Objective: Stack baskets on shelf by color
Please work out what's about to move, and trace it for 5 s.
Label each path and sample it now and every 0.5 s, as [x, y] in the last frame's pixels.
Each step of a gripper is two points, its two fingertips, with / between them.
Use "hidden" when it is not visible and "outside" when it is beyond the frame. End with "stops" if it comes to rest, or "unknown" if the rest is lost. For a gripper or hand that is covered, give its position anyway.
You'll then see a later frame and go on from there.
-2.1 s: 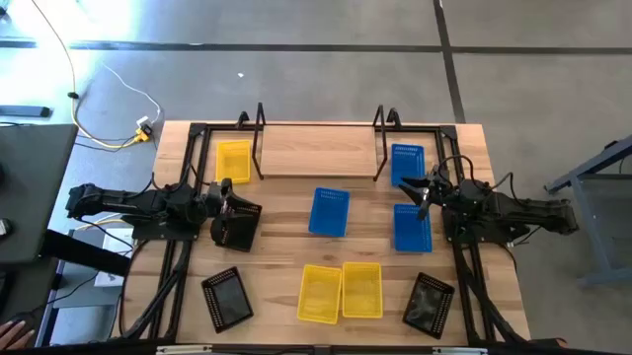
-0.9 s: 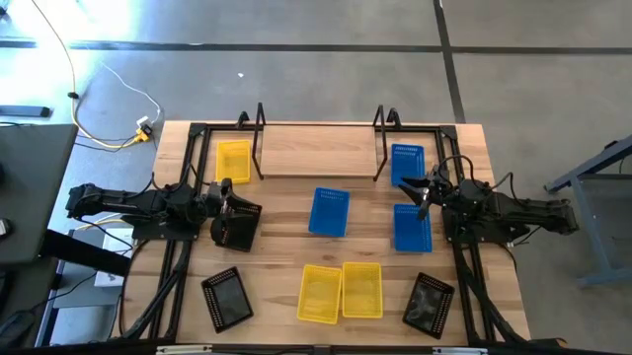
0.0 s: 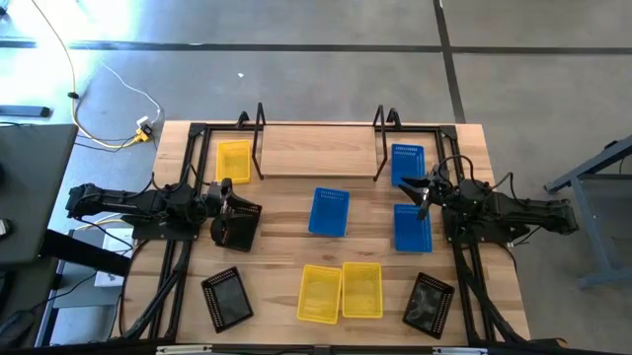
robot's right gripper: [398, 184]/[400, 179] [398, 184]/[400, 179] [398, 184]/[400, 179] [398, 183]/[400, 179] [405, 169]/[406, 167] [418, 152]/[419, 149] [414, 163]/[419, 159] [406, 180]/[412, 173] [402, 188]/[406, 178] [399, 189]/[400, 178] [399, 191]/[400, 180]

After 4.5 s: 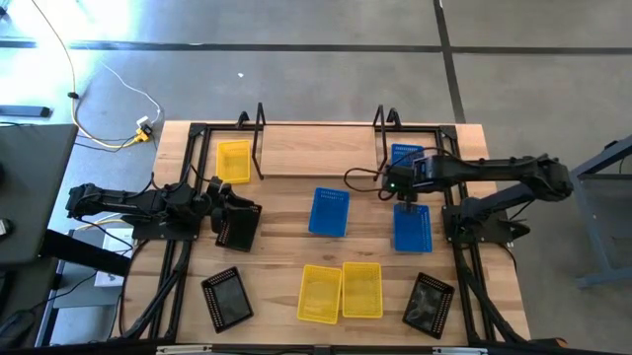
blue plastic basket: [408, 166] [408, 166] [408, 166] [416, 162] [426, 158] [421, 123] [391, 100] [364, 127] [357, 143] [354, 147] [354, 147]
robot's right gripper: [399, 189]/[400, 178] [399, 191]/[400, 180] [403, 190]/[404, 182] [411, 192]/[411, 192] [415, 183]/[415, 183] [406, 138]/[406, 138] [373, 125]/[373, 125] [358, 155]/[358, 155] [350, 166]/[350, 166] stops

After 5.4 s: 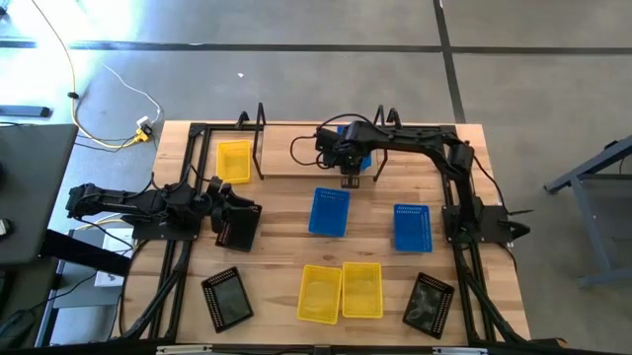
black plastic basket: [239, 226] [239, 226] [239, 226] [239, 226] [239, 226] [238, 225] [245, 212] [264, 179] [277, 155] [281, 146] [281, 144]
robot's left gripper: [254, 205]/[253, 211] [250, 204]/[247, 213] [243, 223]/[239, 233] [235, 246]/[230, 257] [236, 246]/[234, 257] [233, 245]/[233, 251] [250, 246]/[250, 246] [269, 210]/[269, 210] [278, 176]/[278, 176] [281, 168]/[281, 168] [279, 167]/[279, 167]
robot's right gripper: [349, 170]/[349, 164] [343, 165]/[344, 157] [337, 155]/[340, 148] [341, 153]/[344, 146] [341, 154]/[344, 147] [341, 154]/[344, 147] [341, 154]/[344, 147] [345, 141]/[350, 135] [347, 137]/[353, 132] [347, 138]/[353, 133] [343, 147]/[350, 142]

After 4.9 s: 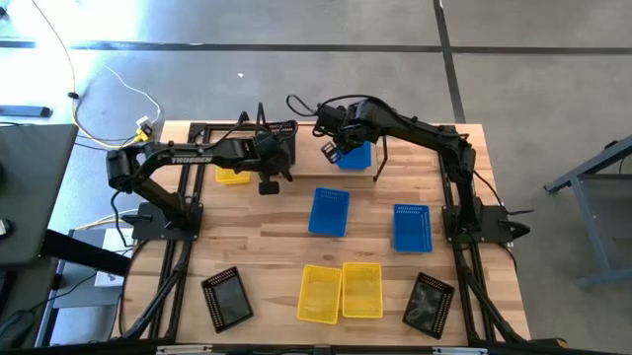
yellow plastic basket: [362, 290] [362, 290] [362, 290] [362, 290] [362, 290] [362, 290] [362, 290] [362, 289] [360, 283] [349, 261] [330, 210]
robot's left gripper: [279, 166]/[279, 166] [278, 166]/[278, 167] [277, 164]/[278, 171] [277, 164]/[278, 172] [283, 174]/[283, 183] [271, 185]/[271, 196] [268, 196]/[268, 206] [268, 197]/[268, 207] [263, 193]/[263, 203] [259, 193]/[258, 204] [258, 193]/[256, 203]
robot's right gripper: [345, 144]/[351, 139] [339, 172]/[345, 167] [340, 206]/[346, 200] [352, 248]/[356, 240] [369, 293]/[370, 283] [370, 323]/[369, 313] [366, 327]/[365, 317] [367, 318]/[366, 311] [367, 311]/[367, 311] [349, 290]/[349, 290] [329, 237]/[329, 237]

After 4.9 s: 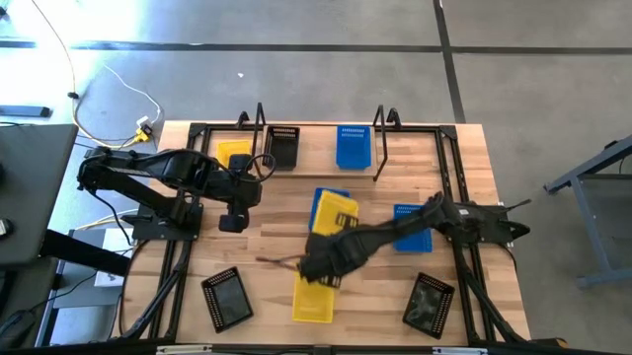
yellow plastic basket: [334, 218] [316, 178] [317, 147] stops
robot's left gripper: [258, 193]/[256, 203] [255, 186]/[255, 196] [247, 161]/[250, 171] [244, 156]/[248, 166] [244, 156]/[248, 166] [244, 159]/[248, 169] [245, 177]/[247, 187] [237, 215]/[238, 224] [218, 247]/[218, 257] [204, 279]/[204, 289] [207, 300]/[201, 309]
robot's right gripper: [332, 247]/[332, 247] [320, 204]/[320, 204] [319, 172]/[319, 172] [322, 169]/[322, 169] [322, 168]/[322, 168] [319, 166]/[319, 162] [317, 167]/[319, 161] [311, 175]/[314, 170] [307, 203]/[310, 198] [308, 218]/[310, 212] [307, 219]/[310, 213]

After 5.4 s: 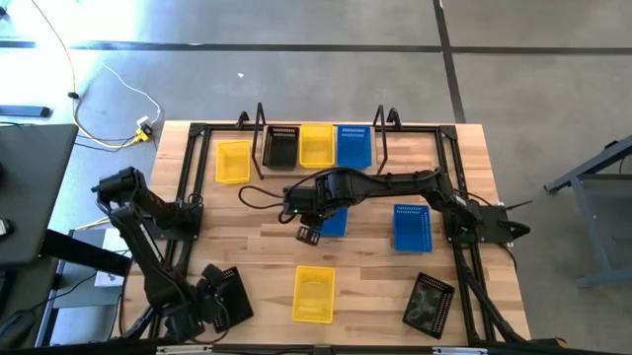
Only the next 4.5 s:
black plastic basket: [227, 299] [229, 289] [246, 276] [251, 269] [257, 262] [263, 255] [265, 244] [270, 230] [285, 204] [287, 164]
robot's left gripper: [211, 297]/[205, 306] [213, 299]/[212, 299] [227, 288]/[227, 288] [238, 281]/[238, 281] [242, 266]/[242, 266] [244, 258]/[244, 258] [245, 246]/[243, 248] [251, 225]/[244, 236] [249, 200]/[244, 212] [238, 171]/[236, 183]
robot's right gripper: [307, 219]/[310, 213] [307, 235]/[309, 229] [292, 268]/[290, 261] [277, 279]/[273, 271] [278, 280]/[275, 273] [281, 273]/[278, 266] [280, 265]/[280, 265] [283, 253]/[283, 253] [291, 230]/[291, 230] [286, 186]/[286, 186]

